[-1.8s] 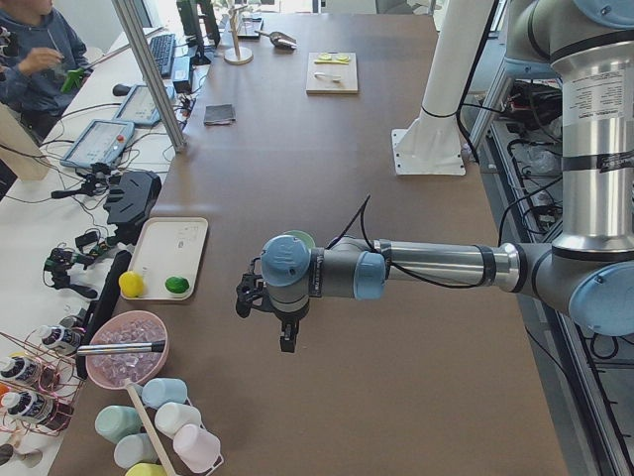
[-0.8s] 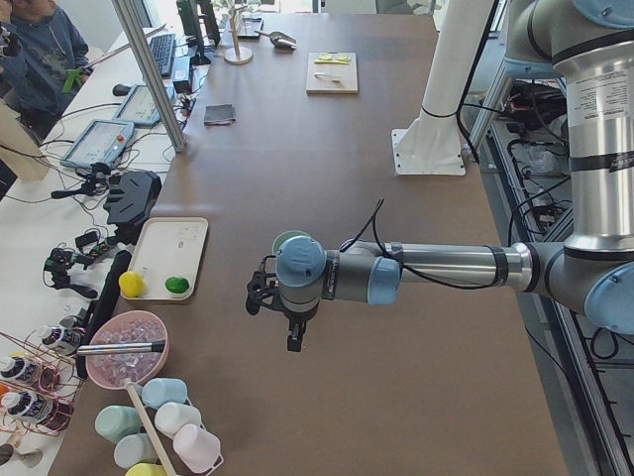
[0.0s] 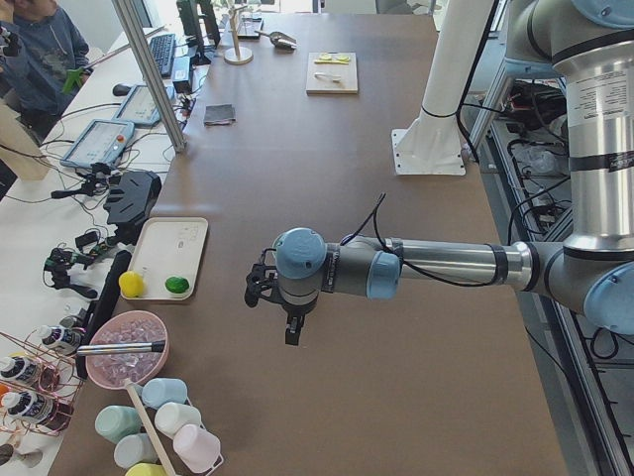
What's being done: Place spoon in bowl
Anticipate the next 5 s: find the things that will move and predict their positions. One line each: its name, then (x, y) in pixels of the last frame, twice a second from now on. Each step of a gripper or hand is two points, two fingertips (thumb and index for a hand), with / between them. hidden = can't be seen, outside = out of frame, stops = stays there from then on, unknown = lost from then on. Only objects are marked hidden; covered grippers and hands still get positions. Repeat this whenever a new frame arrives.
light green bowl: (293, 249) (293, 249) (293, 249) (293, 249) (293, 249) (293, 249) (293, 249) (293, 249) (293, 249) (299, 226) (308, 191)
hand on the left: (12, 6)/(8, 1) (14, 6)/(10, 1) (16, 5)/(11, 0) (19, 5)/(14, 0) (21, 6)/(16, 1) (24, 7)/(18, 1) (26, 7)/(20, 1) (28, 6)/(22, 0) (30, 6)/(24, 0) (38, 11)/(34, 6) (50, 20)/(49, 16)
robot's left gripper: (294, 336)/(301, 300) (291, 326)/(300, 291) (291, 322)/(300, 287) (291, 308)/(300, 276) (285, 278)/(292, 251) (281, 279)/(289, 255) (280, 272)/(286, 255) (287, 262)/(288, 259) (289, 240)/(289, 239) (303, 184)/(303, 183) (320, 155)/(320, 154)
robot's right gripper: (322, 9)/(322, 2) (322, 9)/(321, 2) (323, 10)/(322, 4) (324, 9)/(323, 5) (324, 11)/(323, 8) (324, 11)/(323, 8) (324, 11)/(323, 8) (324, 11)/(323, 8) (323, 11)/(322, 8) (319, 25)/(320, 20) (320, 53)/(323, 46)

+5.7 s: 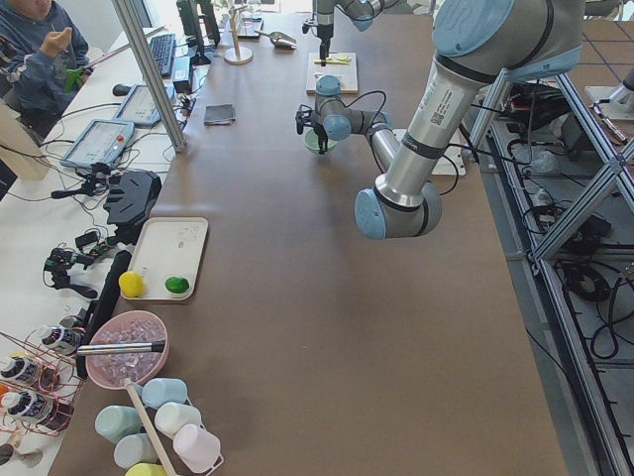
hand on the left: (66, 32)/(71, 29) (56, 24)/(54, 20) (45, 15)/(36, 12) (37, 9)/(23, 5) (38, 9)/(24, 4) (36, 9)/(22, 4) (35, 9)/(21, 4) (34, 9)/(20, 4) (37, 19)/(26, 16) (52, 70)/(53, 73) outside
robot's left gripper: (321, 154)/(321, 153) (321, 155)/(321, 154) (321, 154)/(321, 154) (322, 155)/(322, 153) (322, 157)/(322, 150) (322, 155)/(321, 148) (322, 158)/(322, 150) (314, 182)/(317, 172) (305, 198)/(308, 187) (303, 198)/(307, 187) (298, 201)/(302, 190)
robot's right gripper: (323, 67)/(326, 59) (321, 72)/(326, 64) (321, 75)/(326, 66) (322, 77)/(327, 69) (324, 79)/(328, 72) (324, 79)/(325, 77) (314, 85)/(316, 83) (313, 108)/(314, 106) (308, 127)/(310, 126) (305, 129)/(310, 125) (300, 108)/(311, 100)

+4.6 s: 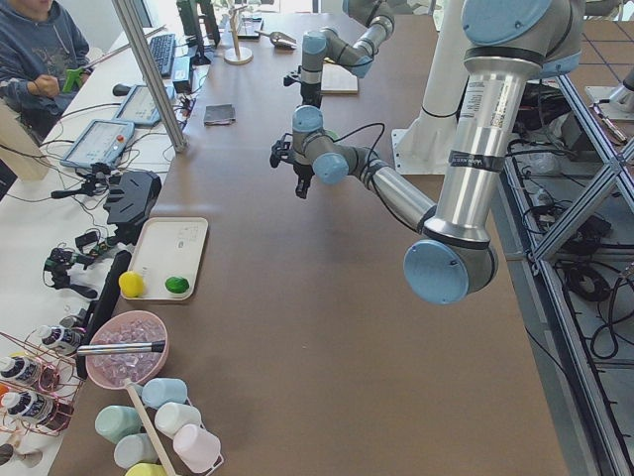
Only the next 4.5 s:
hand on the left: (54, 79)/(58, 83) outside outside outside (57, 111)/(62, 113) (66, 99)/(71, 102) (76, 85)/(81, 88) (82, 76)/(88, 79) stops
robot's left gripper: (303, 198)/(307, 187) (296, 204)/(300, 193) (275, 248)/(283, 234) (279, 298)/(292, 272) (286, 336)/(301, 302) (293, 352)/(305, 316) (293, 357)/(305, 321) stops
robot's right gripper: (304, 128)/(310, 123) (302, 101)/(312, 93) (310, 59)/(314, 50) (314, 23)/(315, 15) (318, 10)/(316, 2) stops

